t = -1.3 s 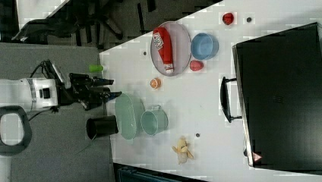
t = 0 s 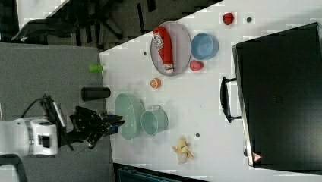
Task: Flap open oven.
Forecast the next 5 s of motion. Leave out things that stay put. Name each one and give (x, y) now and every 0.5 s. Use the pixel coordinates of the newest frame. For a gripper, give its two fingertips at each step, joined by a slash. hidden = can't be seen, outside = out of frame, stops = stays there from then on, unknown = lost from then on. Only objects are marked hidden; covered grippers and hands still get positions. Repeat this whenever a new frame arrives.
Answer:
oven door with black handle: (238, 98) (238, 98) (238, 98) (238, 98) (238, 98) (238, 98) (236, 98) (232, 98) (229, 97) stops
robot gripper: (122, 117)/(124, 122) (151, 113)/(154, 117) (181, 108)/(184, 112) (212, 104)/(214, 107) (235, 101)/(235, 104) (238, 101)/(238, 104) (236, 101)/(236, 104) (228, 101)/(228, 104) (221, 101)/(221, 103) (211, 98)/(211, 100) (199, 93)/(200, 95)

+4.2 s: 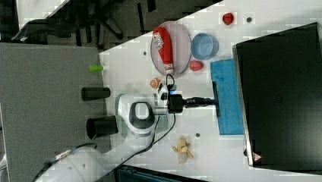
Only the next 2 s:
robot gripper: (217, 101)/(217, 103) (205, 96)/(206, 98) (192, 91)/(193, 94) (161, 102)/(162, 105) (130, 112)/(131, 115)

